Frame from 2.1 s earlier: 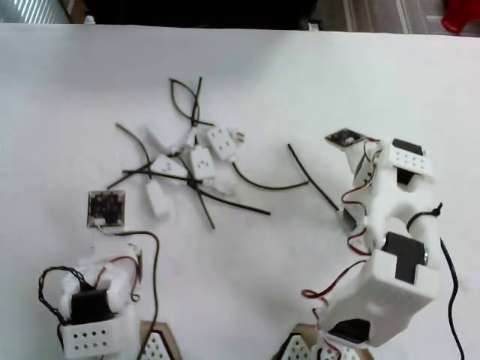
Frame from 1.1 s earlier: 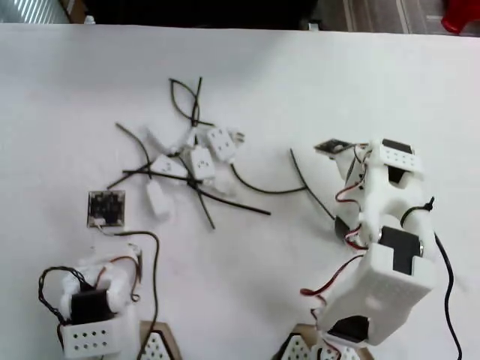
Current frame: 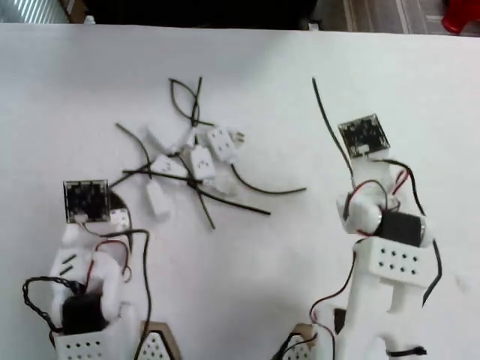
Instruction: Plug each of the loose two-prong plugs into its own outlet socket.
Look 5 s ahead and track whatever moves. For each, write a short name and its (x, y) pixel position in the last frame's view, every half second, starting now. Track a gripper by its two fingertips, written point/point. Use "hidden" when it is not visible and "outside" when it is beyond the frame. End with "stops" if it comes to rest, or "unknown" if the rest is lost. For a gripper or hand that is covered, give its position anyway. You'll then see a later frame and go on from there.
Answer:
white two-prong plug with black cord: (357, 196) (311, 180) (276, 182) (260, 192) (255, 198) hidden hidden (278, 195) (306, 179) (311, 177) (311, 177)
left gripper: (109, 189)/(103, 189) (159, 156)/(153, 155) (187, 152)/(181, 150) (215, 155)/(206, 151) (247, 171)/(235, 161) (267, 194)/(255, 177) (266, 196)/(253, 176) (188, 162)/(178, 151) (193, 135)/(179, 128) (227, 139)/(205, 133) (230, 144)/(209, 144)
right gripper: (353, 200)/(363, 197) (304, 177)/(317, 176) (268, 178)/(281, 175) (250, 188)/(264, 183) (246, 193)/(260, 188) (246, 193)/(260, 188) (245, 192)/(259, 188) (269, 187)/(283, 185) (297, 170)/(311, 172) (302, 166)/(317, 169) (302, 166)/(317, 169)

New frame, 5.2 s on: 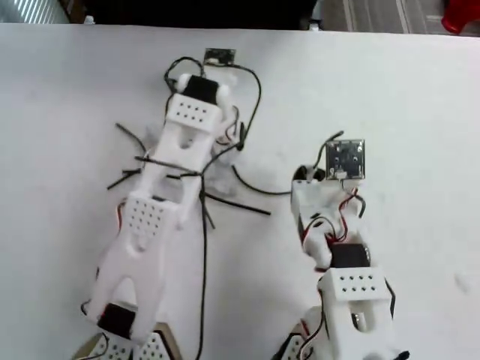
white two-prong plug with black cord: (311, 177) (311, 177) (316, 176) (323, 176) (329, 176) (337, 175) (342, 174) (347, 173) stops
left gripper: (231, 146)/(210, 148) (234, 141)/(217, 143) (229, 121)/(212, 118) (213, 116)/(198, 107) (186, 145)/(174, 134) (184, 187)/(177, 171) (220, 209)/(216, 192) (232, 212)/(227, 195) (236, 211)/(229, 193) stops
right gripper: (302, 166)/(317, 169) (303, 166)/(317, 169) (308, 166)/(322, 169) (315, 166)/(328, 169) (322, 166)/(335, 169) (330, 164)/(344, 168) (334, 163)/(349, 168) (340, 163)/(354, 167) stops

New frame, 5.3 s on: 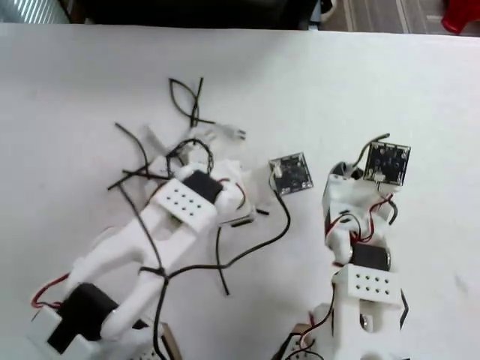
white two-prong plug with black cord: (349, 173) (349, 173) (352, 174) (355, 175) (355, 175) (355, 175) (355, 175) (355, 175) (355, 175) (324, 171) (293, 166)
white outlet socket with black cord: hidden hidden hidden hidden (256, 198) (266, 203) (273, 205) stops
left gripper: (236, 210)/(228, 193) (247, 209)/(233, 186) (257, 211)/(241, 186) (265, 211)/(247, 186) (260, 204)/(242, 185) (268, 210)/(254, 191) (281, 220)/(263, 193) (281, 178)/(264, 157) (253, 165)/(237, 146) (208, 169)/(190, 155) (163, 174)/(143, 164)
right gripper: (341, 163)/(355, 167) (341, 163)/(355, 167) (345, 163)/(359, 168) (348, 164)/(362, 169) (348, 164)/(362, 169) (348, 164)/(362, 169) (348, 164)/(362, 169) (348, 164)/(362, 169) (348, 164)/(362, 169) (316, 162)/(330, 164) (283, 160)/(299, 160)

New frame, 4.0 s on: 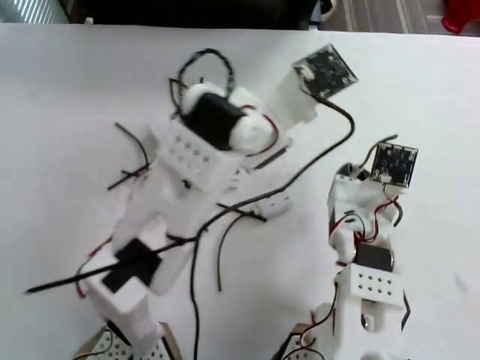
white two-prong plug with black cord: (355, 175) (324, 171) (293, 166) (284, 178) (284, 188) (289, 190) (290, 192) (297, 189) (305, 187) stops
white outlet socket with black cord: (273, 205) (273, 205) (273, 205) (273, 205) (273, 205) (273, 204) (275, 202) (282, 198) (288, 193) stops
left gripper: (253, 165)/(237, 146) (208, 169)/(190, 155) (163, 174)/(143, 164) (157, 166)/(136, 160) (157, 167)/(135, 162) stops
right gripper: (348, 164)/(362, 169) (316, 162)/(330, 164) (283, 160)/(299, 160) (275, 173)/(290, 171) (276, 186)/(290, 183) (281, 186)/(295, 184) (283, 188)/(297, 186) (290, 186)/(304, 184) (297, 184)/(311, 182) stops

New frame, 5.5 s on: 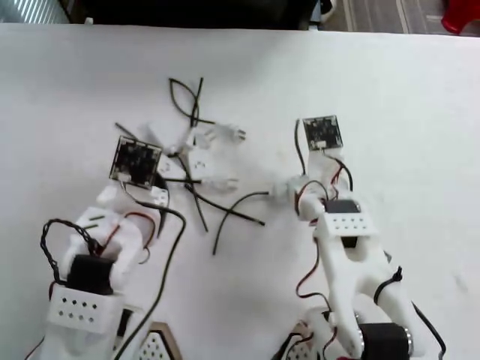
white two-prong plug with black cord: (305, 186) (320, 152) (335, 118) (336, 98) (347, 103) hidden hidden (345, 105) stops
white outlet socket with black cord: (287, 191) (301, 158) (315, 126) (319, 107) (330, 109) stops
white two-prong plug with black cord: (219, 184) (219, 184) (219, 184) (219, 184) (219, 184) (219, 184) (219, 184) (219, 184) (217, 184) (212, 183) (231, 175)
left gripper: (157, 171)/(136, 165) (157, 172)/(136, 166) (158, 173)/(137, 166) (158, 173)/(137, 166) (158, 173)/(137, 166) (158, 173)/(137, 166) (151, 172)/(130, 167) (134, 170)/(112, 167) (127, 169)/(105, 167) stops
right gripper: (296, 182)/(312, 182) (312, 146)/(327, 146) (328, 110)/(343, 111) (329, 92)/(343, 93) (341, 99)/(355, 101) (335, 102)/(361, 105) (311, 119)/(337, 116) (256, 168)/(276, 153) (226, 189)/(241, 170) (213, 191)/(221, 174) (227, 184)/(234, 168)

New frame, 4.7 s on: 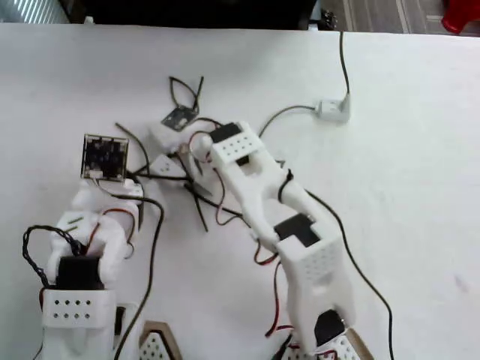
white two-prong plug with black cord: (211, 182) (245, 170) (301, 194) (288, 207) (278, 206) (282, 207) (286, 209) (289, 211) (292, 212) (295, 207) (299, 190)
right gripper: (207, 192)/(214, 175) (241, 178)/(248, 164) (297, 204)/(306, 191) (286, 217)/(295, 205) (275, 216)/(285, 205) (280, 216)/(289, 205) (283, 218)/(293, 207) (285, 219)/(295, 208) (288, 220)/(298, 208) (291, 214)/(301, 203) (294, 198)/(305, 188)

